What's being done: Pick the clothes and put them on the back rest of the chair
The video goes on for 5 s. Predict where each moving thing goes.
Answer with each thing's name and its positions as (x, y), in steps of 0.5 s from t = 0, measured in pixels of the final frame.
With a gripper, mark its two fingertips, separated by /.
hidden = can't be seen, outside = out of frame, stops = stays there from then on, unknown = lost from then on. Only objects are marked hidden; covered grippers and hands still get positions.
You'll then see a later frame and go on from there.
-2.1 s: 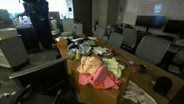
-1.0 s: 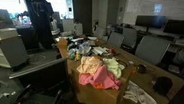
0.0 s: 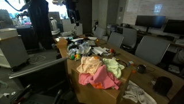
gripper: (78, 26)/(73, 24) (83, 32)/(79, 30) (87, 33)/(82, 31) (92, 42)/(88, 39) (91, 49)/(88, 46) (89, 56)/(86, 53) (88, 62)/(86, 59) (88, 64)/(86, 60) (89, 63)/(88, 59) (89, 65)/(87, 61) (88, 66)/(87, 63)

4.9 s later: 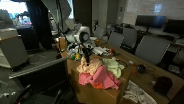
peach garment: (89, 66) (89, 65) (88, 62) (83, 54) (70, 45) (58, 41) (47, 40) (37, 45) (39, 51) (47, 53) (50, 53)
gripper: (88, 66)/(87, 63) (88, 64)/(87, 63) (85, 57)/(85, 57) (77, 43)/(77, 43) (65, 31)/(65, 31) (54, 25)/(53, 25) (42, 24)/(41, 24) (32, 30)/(31, 30) (36, 39)/(36, 39) (48, 42)/(47, 42) (52, 43)/(51, 43)

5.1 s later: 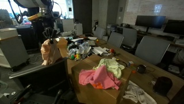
peach garment: (51, 53) (51, 54) (56, 64) (57, 66) stops
gripper: (52, 44)/(52, 44) (54, 45)/(53, 45) (56, 44)/(52, 45) (58, 42)/(52, 43) (69, 35)/(64, 34) (80, 31)/(76, 28) (88, 38)/(86, 34) (86, 51)/(87, 46) (88, 60)/(91, 55) (92, 66)/(96, 61) (93, 64)/(97, 59)

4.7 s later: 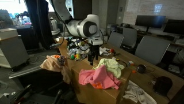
pink garment: (99, 78) (99, 78) (99, 78) (99, 78) (99, 78) (99, 77) (98, 70) (94, 61) (89, 49) (83, 35) (73, 30)
light green garment: (112, 67) (112, 67) (112, 67) (112, 67) (112, 67) (112, 67) (112, 68) (109, 67) (102, 63) (88, 53) (78, 49)
gripper: (92, 65)/(97, 60) (93, 66)/(97, 61) (95, 73)/(99, 68) (96, 76)/(100, 71) (97, 75)/(99, 73) (97, 72)/(97, 71) (95, 62)/(95, 61) (91, 52)/(92, 52) (86, 42)/(87, 41) (80, 28)/(80, 27) (76, 19)/(76, 18)

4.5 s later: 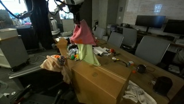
pink garment: (83, 34) (73, 29) (63, 24) (54, 21) (46, 24) (39, 26) (35, 32) (32, 39) (31, 42) (34, 42) (39, 45)
light green garment: (87, 52) (77, 48) (67, 45) (59, 43) (56, 44) (52, 45) (50, 50) (48, 54) (47, 56) (48, 57) (50, 58)
gripper: (80, 27)/(80, 27) (75, 18)/(75, 18) (64, 13)/(64, 13) (50, 12)/(49, 12) (40, 13)/(39, 13) (36, 14)/(35, 14) (34, 21)/(33, 21) (30, 28)/(29, 28) (29, 31)/(28, 31) (32, 32)/(31, 32) (39, 36)/(37, 36)

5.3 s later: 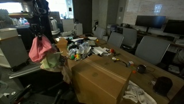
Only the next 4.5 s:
pink garment: (41, 49) (44, 51) (46, 54) (48, 56) (51, 59) stops
gripper: (41, 40)/(40, 40) (44, 44)/(43, 44) (46, 46)/(45, 46) (47, 48)/(47, 48) (53, 51)/(52, 51) (55, 53)/(54, 53) (57, 52)/(53, 51) (57, 47)/(51, 46) (61, 37)/(57, 35) (66, 39)/(63, 35)

